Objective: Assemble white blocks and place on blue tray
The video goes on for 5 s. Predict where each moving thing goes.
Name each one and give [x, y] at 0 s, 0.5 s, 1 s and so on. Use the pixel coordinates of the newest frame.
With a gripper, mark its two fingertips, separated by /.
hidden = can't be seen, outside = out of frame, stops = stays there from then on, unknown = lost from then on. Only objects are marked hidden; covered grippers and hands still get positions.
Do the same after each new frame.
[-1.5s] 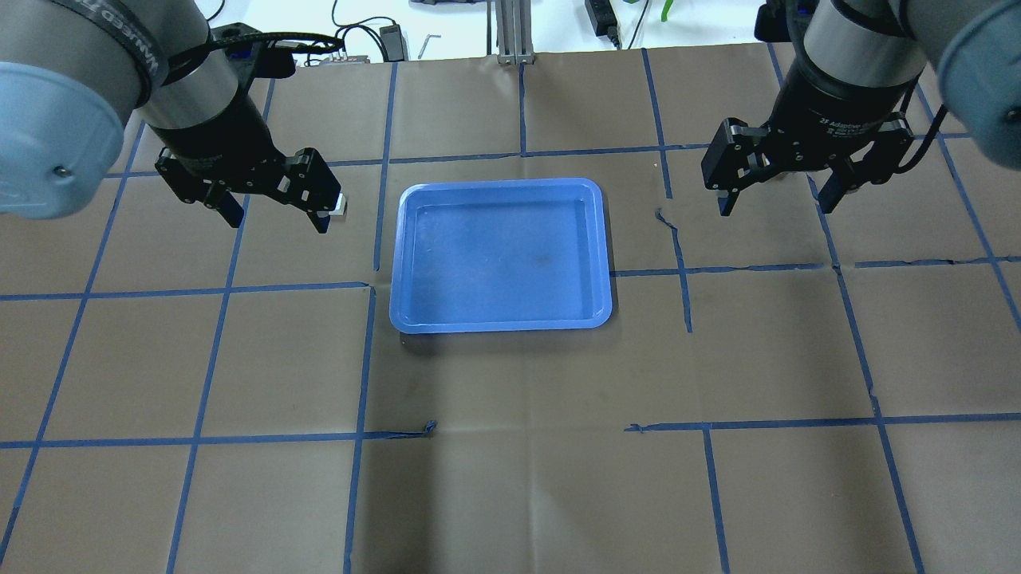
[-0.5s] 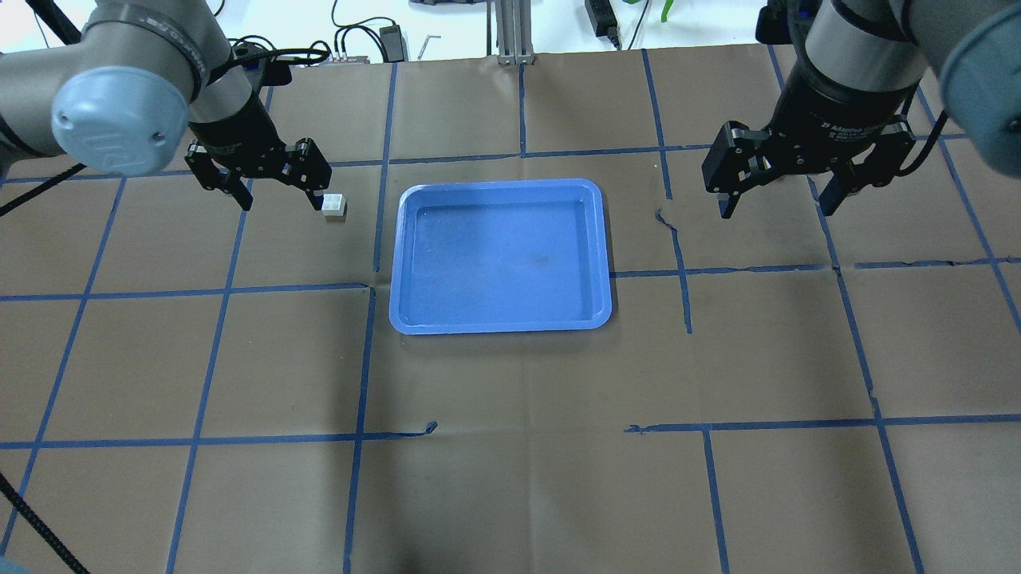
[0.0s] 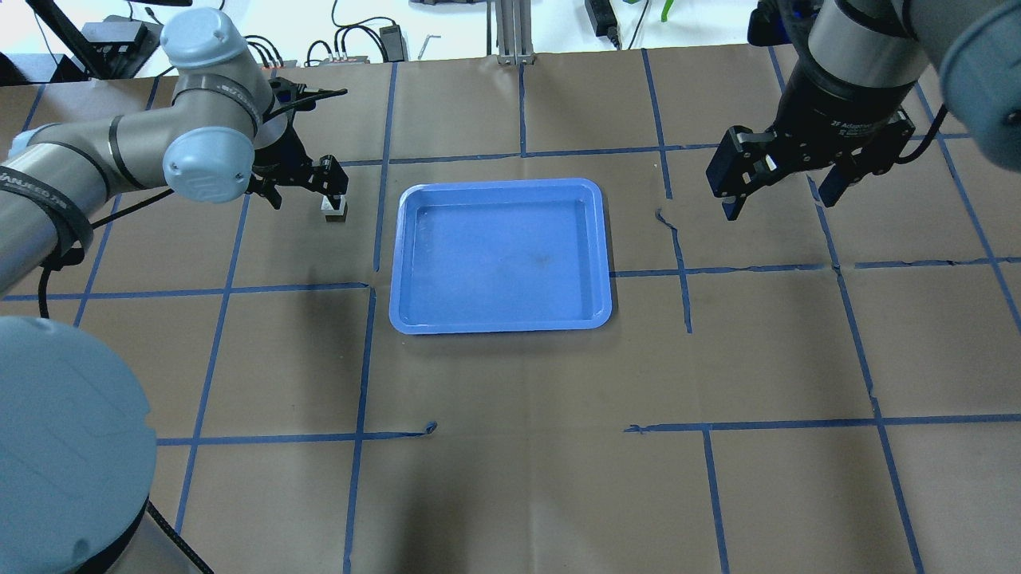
white block: [333, 204] [332, 204] [331, 204] [344, 208] [387, 220] [431, 232] [467, 243] [484, 250] [493, 257] stops
white block: hidden hidden hidden [779, 163] [779, 163] [779, 163] [779, 163] [779, 163] [782, 157] [778, 145] [731, 153]
robot's left gripper: [279, 201]/[334, 201] [296, 203]/[346, 204] [310, 209]/[342, 209] [318, 209]/[337, 210] [326, 200]/[345, 203] [412, 221]/[429, 232] [453, 237]/[459, 255] [473, 242]/[477, 260] [483, 242]/[489, 272] [467, 204]/[479, 255] [401, 185]/[417, 243]
robot's right gripper: [731, 212]/[818, 201] [752, 214]/[823, 180] [813, 200]/[848, 147] [872, 141]/[866, 83] [843, 118]/[826, 68] [798, 161]/[784, 117] [783, 186]/[769, 144] [781, 181]/[771, 151] [780, 170]/[775, 154] [790, 151]/[785, 134] [747, 165]/[742, 147]

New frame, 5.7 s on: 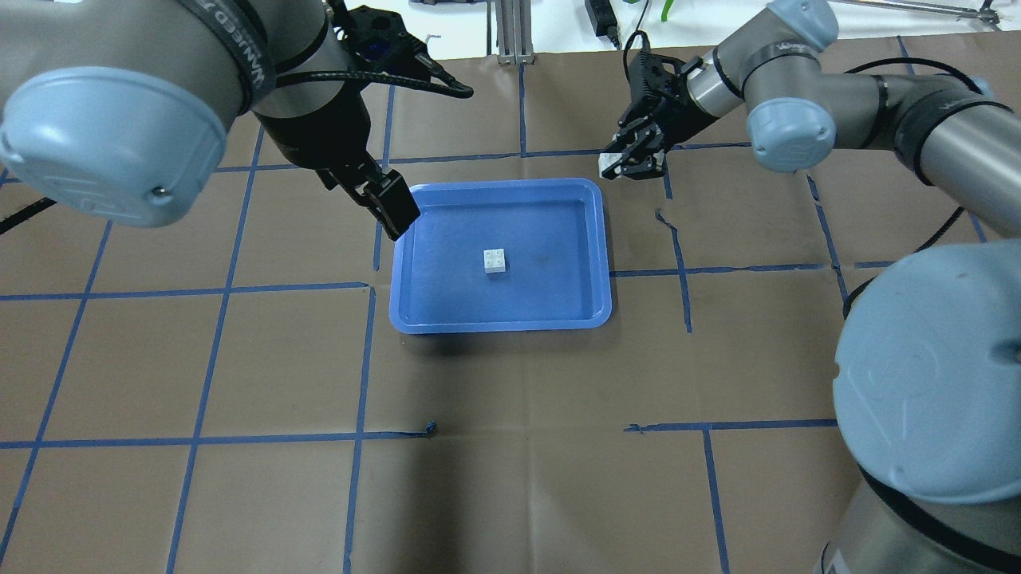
white block: [609, 163] [545, 194] [518, 234] [517, 245] [514, 253] [511, 257] stops
robot's left gripper: [335, 185]/[394, 229] [241, 185]/[326, 196] [217, 184]/[306, 185] stops
robot's right gripper: [605, 175]/[604, 157] [532, 205]/[535, 187] [512, 247]/[514, 229] [512, 255]/[514, 237] [509, 262]/[511, 244] [501, 269]/[503, 251] stops

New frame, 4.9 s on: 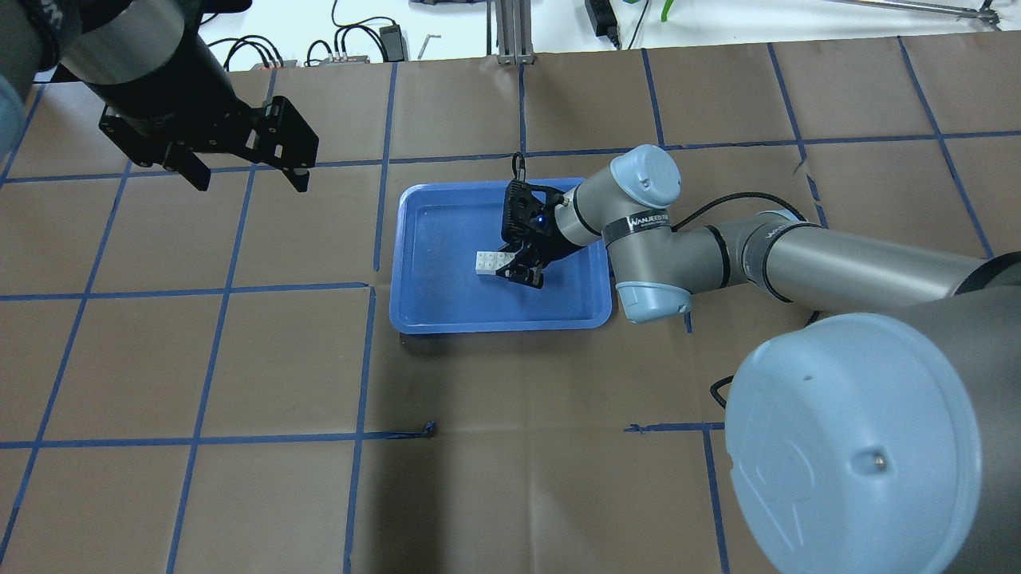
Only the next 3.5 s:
robot's right gripper: [501, 273]/[503, 255] [500, 274]/[502, 255] [500, 280]/[503, 248] [500, 284]/[507, 240] [507, 276]/[523, 232] [539, 265]/[565, 226] [619, 220]/[657, 190] [694, 166]/[752, 145]

